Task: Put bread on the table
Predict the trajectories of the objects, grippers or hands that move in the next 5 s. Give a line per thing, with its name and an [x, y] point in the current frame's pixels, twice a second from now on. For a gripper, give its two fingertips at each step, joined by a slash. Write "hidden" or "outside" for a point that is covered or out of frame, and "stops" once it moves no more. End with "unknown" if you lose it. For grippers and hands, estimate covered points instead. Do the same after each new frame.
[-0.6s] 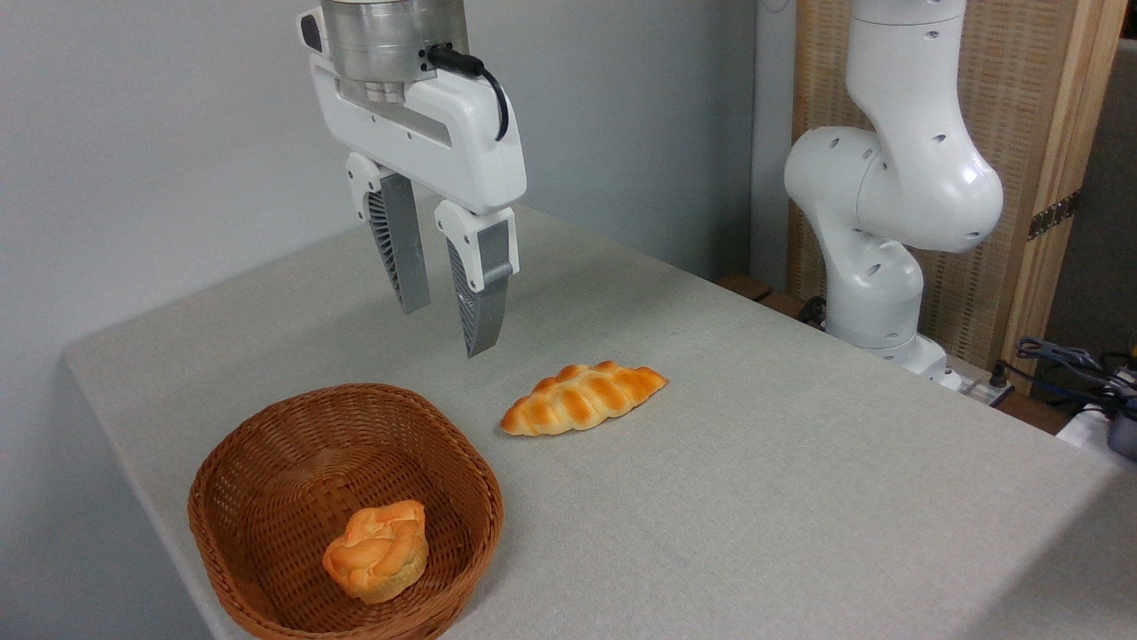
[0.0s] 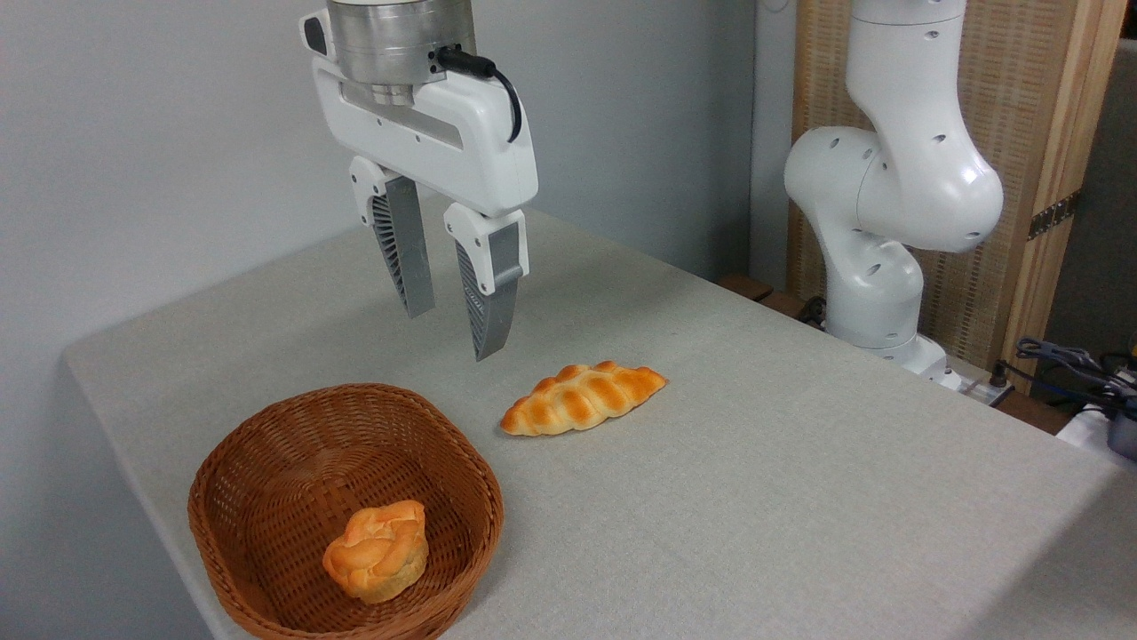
round knotted bread roll: [377, 551] [377, 551] [377, 551] [371, 547] [371, 547] [380, 532] [444, 507] [522, 480] [599, 453] [630, 465] [638, 473]
robot gripper: [419, 315]/[485, 359] [385, 396]/[448, 446] [351, 478]/[411, 534] [336, 511]/[389, 568] [344, 527]/[380, 568] [358, 514]/[388, 546] [423, 491]/[450, 520] [501, 466]/[524, 493] [579, 442]/[598, 467] [590, 434]/[618, 471] [529, 391]/[573, 435]

